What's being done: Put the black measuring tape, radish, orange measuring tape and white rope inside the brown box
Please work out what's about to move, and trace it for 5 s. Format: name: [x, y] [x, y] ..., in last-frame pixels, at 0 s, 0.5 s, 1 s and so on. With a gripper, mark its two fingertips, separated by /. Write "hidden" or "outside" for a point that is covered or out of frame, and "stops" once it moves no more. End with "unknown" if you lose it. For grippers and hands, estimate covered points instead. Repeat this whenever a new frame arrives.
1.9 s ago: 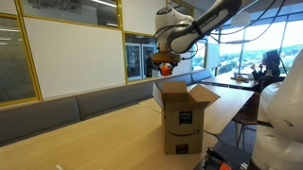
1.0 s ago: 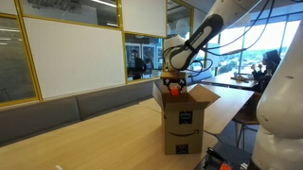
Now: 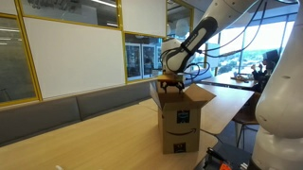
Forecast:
gripper: [179, 93]/[166, 92] [170, 83]/[156, 82] [156, 86]/[140, 87] [146, 101]/[129, 103] [136, 120]/[117, 123] [130, 143]/[110, 148] [121, 159]/[100, 167] [111, 163]/outside outside outside outside

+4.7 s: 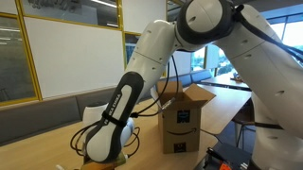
white rope: [60, 168] [60, 168] [60, 168] [60, 168] [65, 168] [81, 168] [88, 167] [96, 162] [105, 131] [121, 95] [142, 71]
gripper: outside outside outside outside outside outside outside [93, 164]/[90, 166] [100, 128]/[97, 129] [116, 91]/[113, 92] [136, 68]/[134, 68]

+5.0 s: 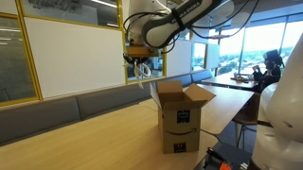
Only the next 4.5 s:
white rope: [142, 71] [158, 75] [174, 79] [173, 87] [172, 95] hidden hidden hidden hidden hidden
gripper: [136, 68]/[134, 68] [157, 65]/[155, 65] [169, 75]/[167, 75] [173, 84]/[171, 84] [174, 90]/[170, 90] [179, 91]/[167, 91] [181, 85]/[166, 86] [185, 73]/[169, 74] [198, 68]/[183, 69] [212, 71]/[202, 72]

